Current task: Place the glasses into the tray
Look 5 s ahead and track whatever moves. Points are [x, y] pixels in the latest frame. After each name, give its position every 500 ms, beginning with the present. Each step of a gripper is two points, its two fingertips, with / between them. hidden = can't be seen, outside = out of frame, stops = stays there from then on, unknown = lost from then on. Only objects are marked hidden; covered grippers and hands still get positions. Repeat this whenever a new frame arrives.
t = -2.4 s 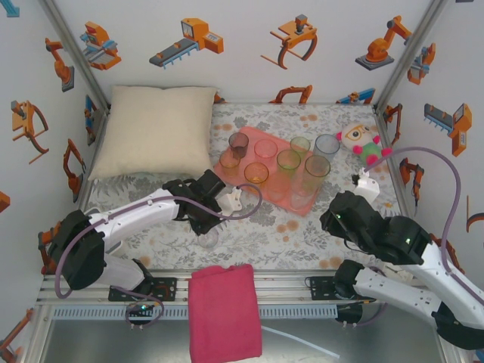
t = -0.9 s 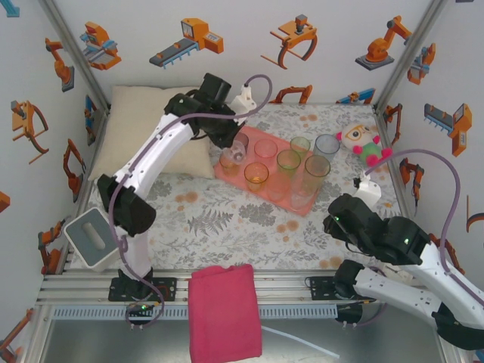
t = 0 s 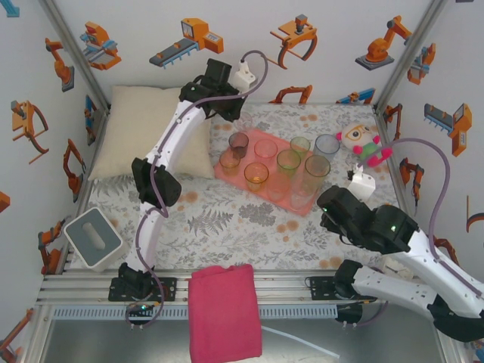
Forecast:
robot's left gripper: [243, 106]/[245, 108] [243, 103]/[245, 104] [241, 105]/[243, 107] [243, 110]/[244, 111] [243, 112]/[245, 114] [243, 113]/[245, 115] [244, 117]/[246, 119] [243, 116]/[247, 120] [240, 113]/[249, 122] [238, 110]/[250, 122] [238, 107]/[251, 121]
robot's right gripper: [332, 202]/[342, 205] [324, 193]/[333, 196] [315, 184]/[325, 187] [309, 179]/[319, 181] [307, 179]/[317, 181] stops

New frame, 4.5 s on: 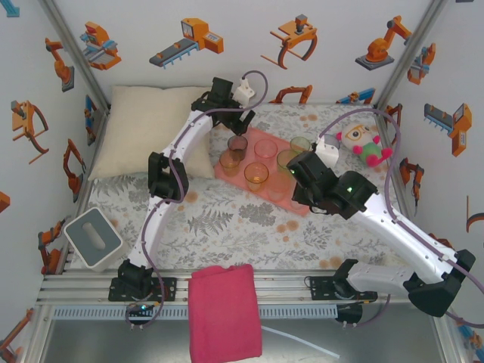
robot's left gripper: [238, 110]/[250, 122] [238, 107]/[251, 121] [234, 88]/[249, 104] [206, 76]/[228, 99] [184, 135]/[205, 157] [176, 145]/[198, 166] [169, 146]/[193, 166] [167, 146]/[190, 166] [166, 147]/[189, 166] [165, 146]/[189, 164] [168, 153]/[192, 169]
robot's right gripper: [303, 179]/[313, 181] [304, 179]/[313, 181] [315, 173]/[325, 176] [339, 212]/[346, 217] [331, 226]/[334, 229] [332, 215]/[333, 217] [327, 207]/[329, 209] [325, 197]/[326, 199] [322, 192]/[323, 194] [322, 191]/[325, 196] [343, 190]/[349, 199]

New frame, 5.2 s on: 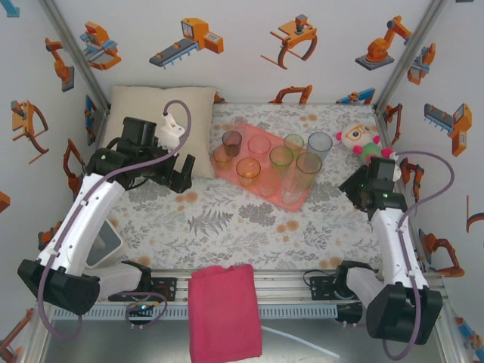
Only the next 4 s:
robot's left gripper: [167, 157]/[191, 172] [138, 152]/[166, 153] [130, 169]/[156, 166] [137, 175]/[161, 173] [137, 177]/[161, 176] [134, 173]/[158, 171] stops
robot's right gripper: [353, 181]/[363, 191] [361, 174]/[385, 192] [357, 184]/[383, 198] [355, 191]/[380, 204] [354, 185]/[380, 197] [352, 186]/[378, 198] [338, 176]/[364, 184] [330, 168]/[356, 172] [334, 169]/[360, 175]

